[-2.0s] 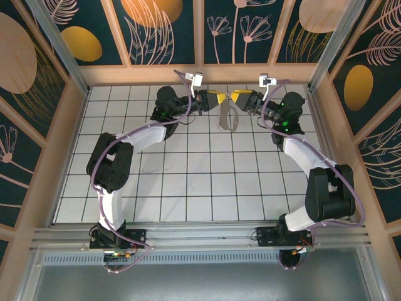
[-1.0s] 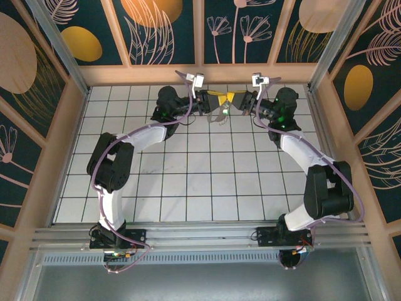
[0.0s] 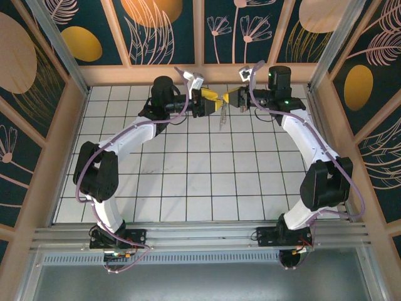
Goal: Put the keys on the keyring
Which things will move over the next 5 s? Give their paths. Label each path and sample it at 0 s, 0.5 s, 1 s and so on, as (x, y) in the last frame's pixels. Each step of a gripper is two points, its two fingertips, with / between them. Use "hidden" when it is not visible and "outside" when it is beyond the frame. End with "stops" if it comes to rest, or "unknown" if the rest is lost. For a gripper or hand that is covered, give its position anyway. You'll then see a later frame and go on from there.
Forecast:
robot's right gripper: (224, 96)/(224, 96) (223, 97)/(223, 97) (222, 97)/(222, 97) (221, 98)/(221, 98) (221, 97)/(221, 97) (221, 97)/(221, 97) (221, 95)/(222, 94) (240, 98)/(244, 96) (235, 105)/(239, 105) (224, 100)/(225, 100) (225, 101)/(225, 101)

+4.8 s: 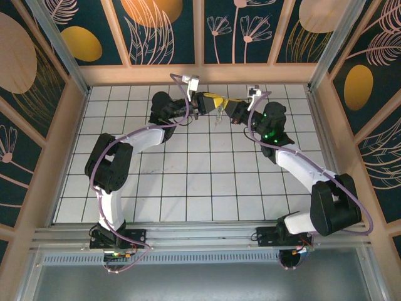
key with green tag: (222, 106) (221, 107) (222, 106) (223, 105) (222, 105) (223, 104) (224, 104) (224, 104) (224, 106) (226, 104) (228, 100)
robot's right gripper: (224, 101)/(225, 101) (224, 102)/(224, 102) (226, 104)/(227, 104) (238, 102)/(238, 102) (232, 108)/(236, 106) (225, 109)/(229, 105) (221, 108)/(221, 107) (223, 108)/(223, 108) (219, 111)/(219, 111) (223, 110)/(223, 109) (225, 105)/(225, 105)

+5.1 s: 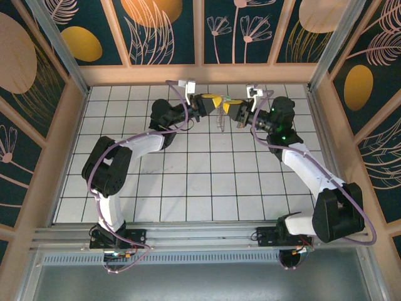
metal keyring holder: (221, 116) (222, 117) (222, 116) (222, 116) (223, 116) (224, 117) (223, 116) (222, 115) (225, 115) (234, 116) (241, 119)
key with green tag: (228, 99) (231, 98) (229, 98) (229, 97) (229, 97) (230, 97) (229, 99) (228, 101) (230, 107) (236, 117) (239, 127)
robot's left gripper: (221, 98)/(221, 98) (222, 99)/(222, 99) (221, 98)/(221, 98) (221, 99)/(221, 99) (221, 99)/(221, 99) (221, 99)/(221, 99) (218, 97)/(220, 101) (205, 90)/(215, 97) (198, 95)/(210, 99) stops
robot's right gripper: (225, 104)/(225, 104) (229, 103)/(229, 103) (225, 102)/(225, 102) (228, 101)/(228, 101) (225, 103)/(225, 103) (228, 101)/(228, 101) (231, 97)/(231, 97) (229, 102)/(229, 102) (230, 103)/(230, 103) (240, 103)/(240, 103) (240, 127)/(241, 127)

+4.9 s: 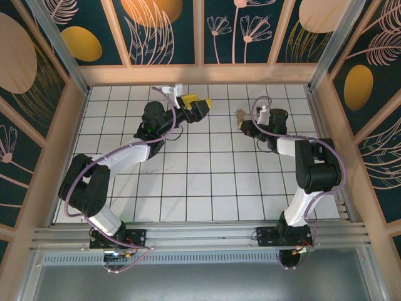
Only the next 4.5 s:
metal keyring holder: (241, 117) (239, 124) (237, 129) stops
key with green tag: (240, 125) (234, 134) (229, 140) (223, 142) stops
robot's left gripper: (197, 96)/(210, 100) (198, 97)/(210, 100) (199, 97)/(211, 101) (195, 97)/(207, 101) (150, 109)/(171, 109) (103, 138)/(127, 130) (105, 143)/(128, 138) (104, 141)/(127, 136) stops
robot's right gripper: (240, 124)/(240, 124) (237, 135)/(237, 135) (228, 141)/(230, 142) (226, 135)/(234, 137) (265, 111)/(281, 118) (281, 120)/(301, 130) (281, 127)/(302, 135) (276, 139)/(297, 145) (273, 134)/(294, 138) (273, 134)/(294, 138)

